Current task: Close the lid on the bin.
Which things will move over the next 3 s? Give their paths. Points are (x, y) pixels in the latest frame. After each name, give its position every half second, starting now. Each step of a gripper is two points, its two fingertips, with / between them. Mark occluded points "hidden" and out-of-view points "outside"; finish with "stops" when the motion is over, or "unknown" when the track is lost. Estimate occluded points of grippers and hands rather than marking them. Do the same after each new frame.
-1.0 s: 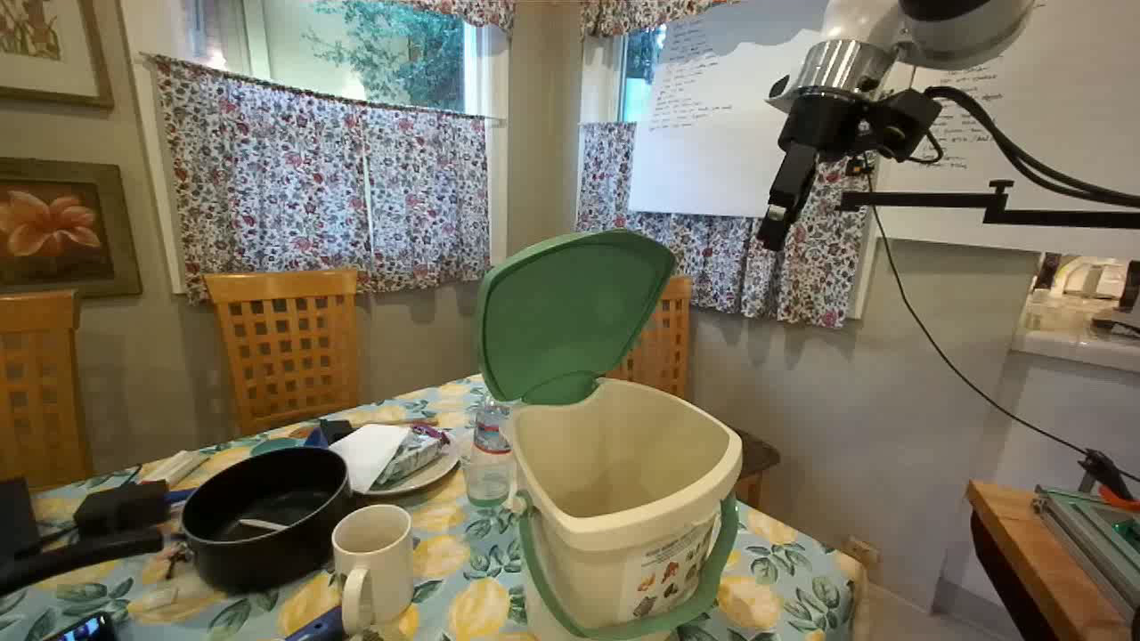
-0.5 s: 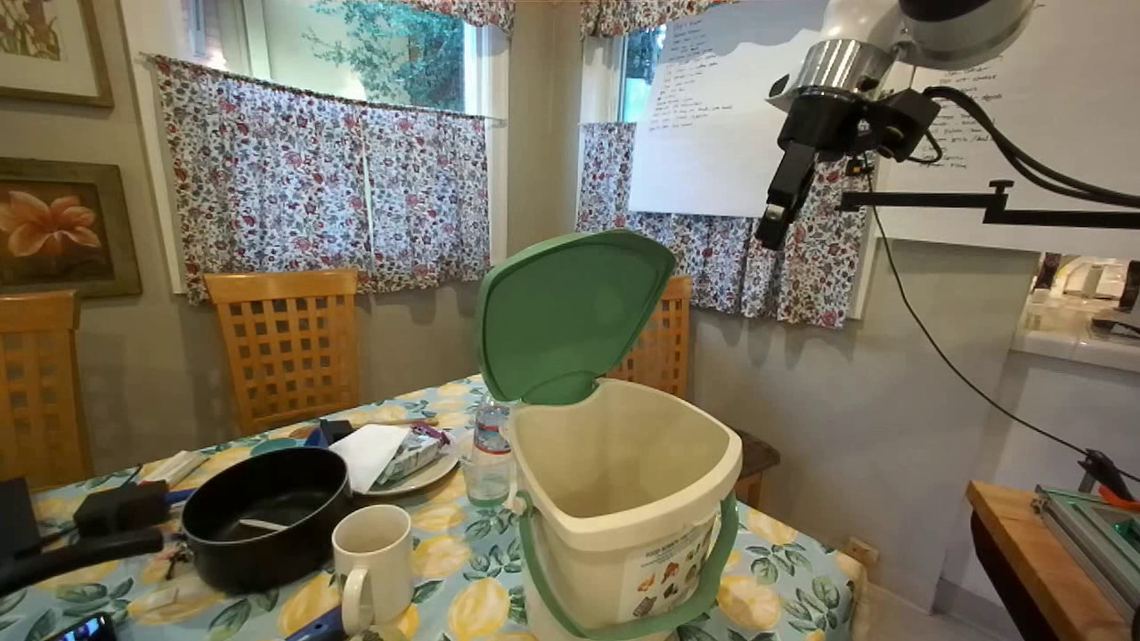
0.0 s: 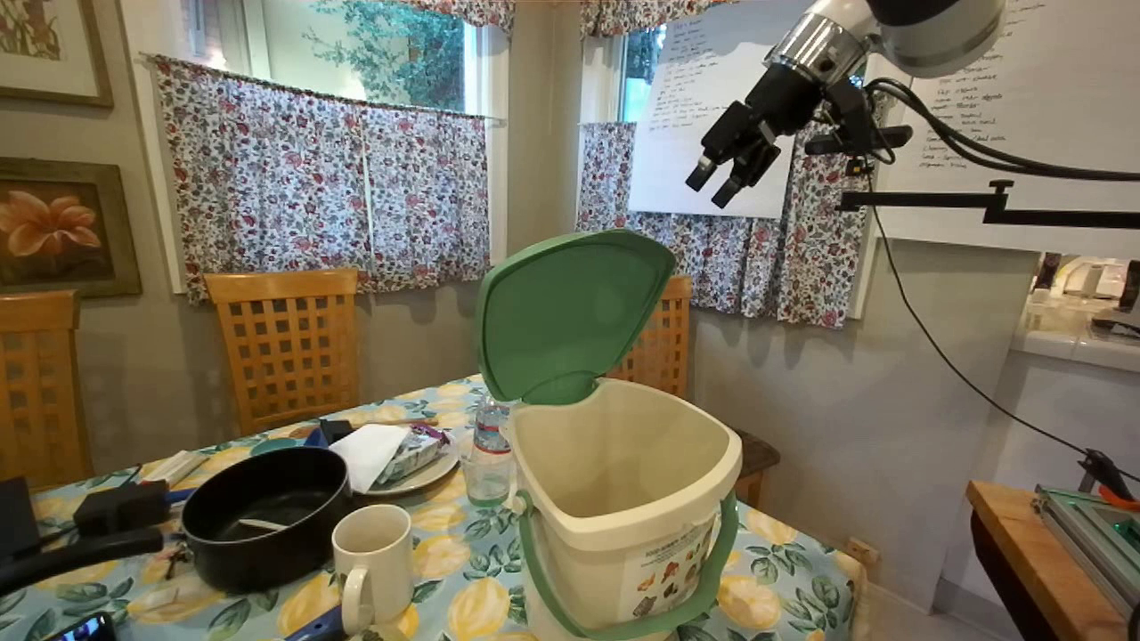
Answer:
green bin lid: (572, 315) (572, 315) (572, 316) (579, 330) (625, 456) stops
gripper: (715, 205)/(691, 190) (661, 211)/(645, 202) (631, 236)/(630, 236) (656, 263)/(656, 262) (676, 279)/(676, 279) (667, 278)/(651, 269) (679, 277)/(647, 259)

